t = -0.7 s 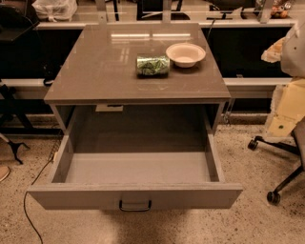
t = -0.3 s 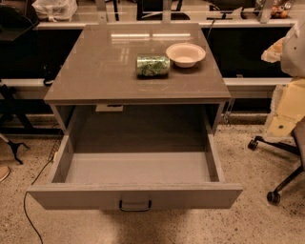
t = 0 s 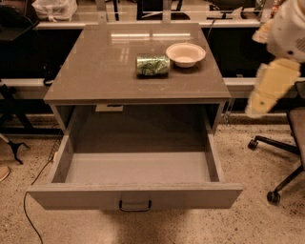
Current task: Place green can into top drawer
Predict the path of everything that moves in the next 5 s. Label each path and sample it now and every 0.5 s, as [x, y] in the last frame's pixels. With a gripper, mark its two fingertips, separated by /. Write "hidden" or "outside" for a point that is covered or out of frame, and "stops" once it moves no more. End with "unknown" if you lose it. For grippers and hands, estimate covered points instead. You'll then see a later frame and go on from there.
green can: [153, 66] [153, 66] [153, 66] [153, 66] [153, 66] [153, 66] [153, 66] [154, 66] [154, 66] [158, 67] [168, 72]
robot gripper with yellow fingers: [254, 115]/[254, 38] [219, 79]/[228, 15] [197, 66]/[207, 10] [180, 65]/[190, 14] [164, 67]/[172, 22] [151, 73]/[158, 31] [145, 79]/[152, 40] [147, 78]/[152, 48] [149, 77]/[153, 56] [153, 78]/[157, 62] [162, 82]/[166, 67]

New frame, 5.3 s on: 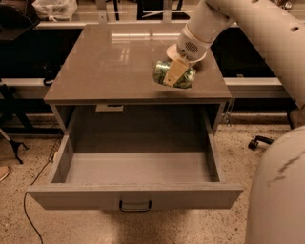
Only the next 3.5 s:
green can: [174, 75] [180, 77] [189, 83] [187, 107] [180, 120] [170, 128] [161, 135] [164, 147]
robot gripper with yellow fingers: [167, 85]/[172, 70] [172, 87]/[177, 71] [182, 93]/[186, 77] [179, 118]/[183, 101] [171, 130]/[176, 114] [162, 136]/[168, 121] [152, 142]/[159, 128] [147, 149]/[160, 129]

